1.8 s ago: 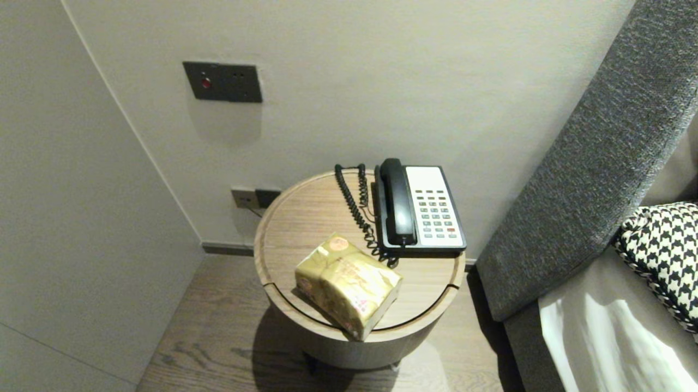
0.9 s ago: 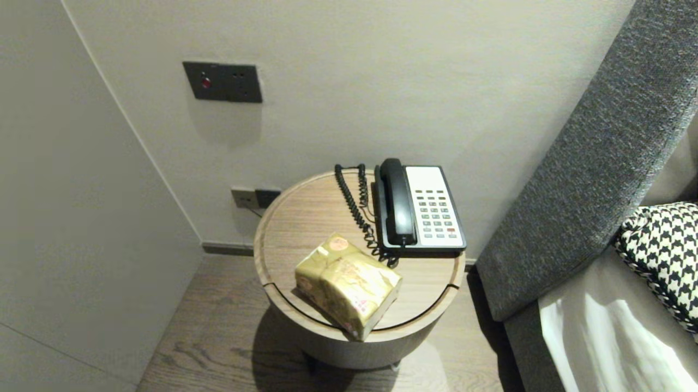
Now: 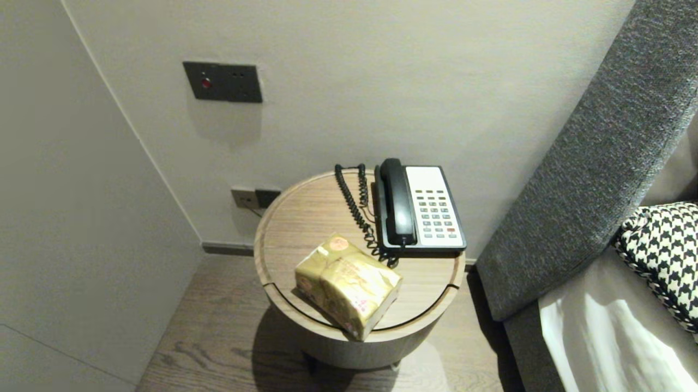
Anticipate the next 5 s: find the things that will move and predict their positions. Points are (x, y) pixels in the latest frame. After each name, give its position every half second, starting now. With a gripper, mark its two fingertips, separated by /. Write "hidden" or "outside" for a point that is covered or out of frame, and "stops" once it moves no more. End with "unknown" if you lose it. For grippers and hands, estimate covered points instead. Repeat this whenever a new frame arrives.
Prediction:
curved wooden drawer: (357, 294) (357, 294) (357, 294) (357, 294) (357, 294) (357, 294) (357, 294) (357, 294) (357, 300) (358, 313) (359, 339)
robot's right gripper: outside outside outside (569, 234)/(571, 235) (480, 271)/(481, 272) (440, 285)/(441, 286) (431, 298)/(433, 298) (433, 309)/(434, 310) (434, 317)/(436, 317) (436, 330)/(437, 330) (445, 360)/(446, 360)

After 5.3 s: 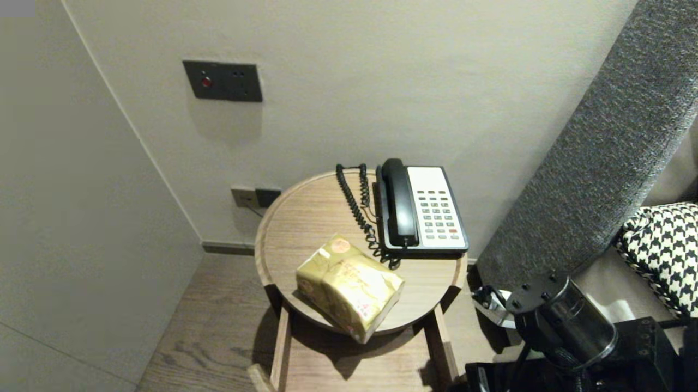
robot's right gripper: outside outside outside (491, 290)/(493, 290) (478, 233)/(480, 232) (444, 233)/(446, 231) (385, 248)/(405, 222) (354, 270)/(385, 230) (340, 284)/(374, 238) (335, 301)/(369, 252) (332, 310)/(366, 260)

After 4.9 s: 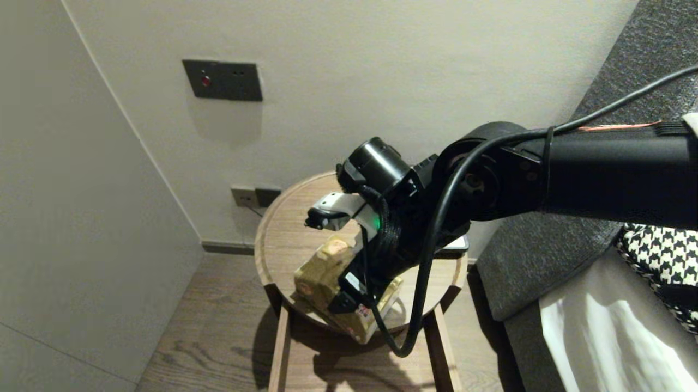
gold tissue pack: (348, 289) (346, 289) (346, 291) (348, 287) (353, 274) (378, 265) (424, 346) (465, 388) (434, 387) (402, 384) (389, 384)
robot's right gripper: (332, 309)/(366, 259) (331, 316)/(364, 266) (329, 321)/(362, 271) (338, 311)/(359, 278) (340, 297)/(364, 269) (353, 279)/(386, 259) (413, 383)/(444, 353) outside outside outside outside

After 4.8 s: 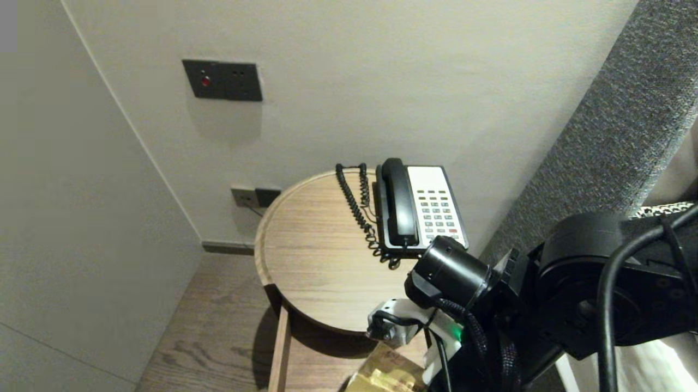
gold tissue pack: (392, 381) (384, 388) (373, 388) (369, 388) (365, 389) stops
robot's right gripper: outside outside outside outside/(388, 389) outside/(388, 388) outside/(383, 390) outside/(378, 391) outside outside/(378, 380) outside/(384, 371) outside/(410, 372)

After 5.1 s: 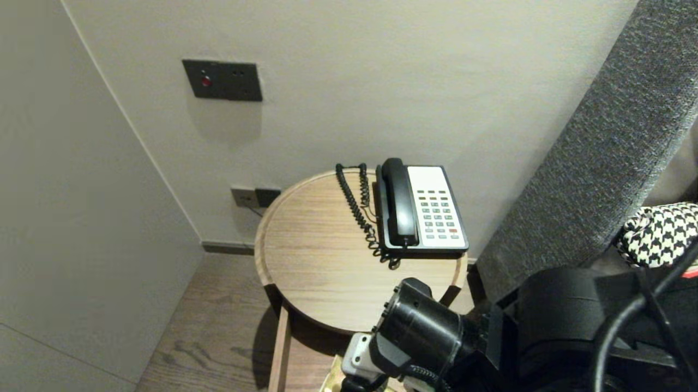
gold tissue pack: (360, 389) (360, 389) (360, 389) (360, 389) (360, 389) (360, 389) (360, 389) (357, 378) (356, 338) hidden hidden
curved wooden drawer: (363, 381) (363, 381) (363, 381) (363, 381) (363, 381) (363, 381) (363, 381) (359, 374) (354, 331) (353, 302) (353, 294)
robot's right gripper: outside/(415, 372) outside/(469, 349) outside/(536, 378) outside outside outside outside outside (431, 366)/(432, 364) (428, 336)/(429, 335) (424, 324)/(425, 323)

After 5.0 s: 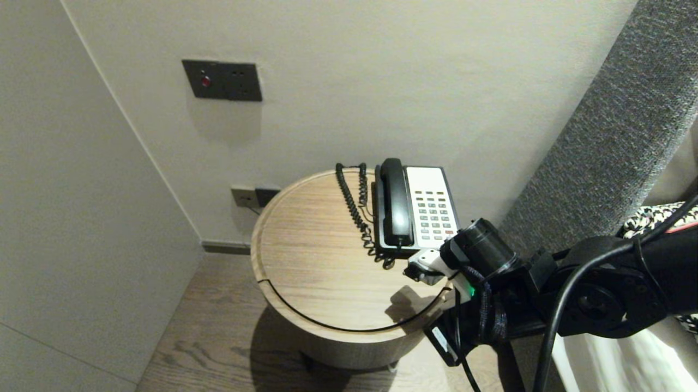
robot's right gripper: (424, 324)/(425, 323) (428, 330)/(430, 329) (470, 377)/(471, 375) (556, 367)/(558, 366) (646, 255)/(649, 255) outside outside outside outside outside outside

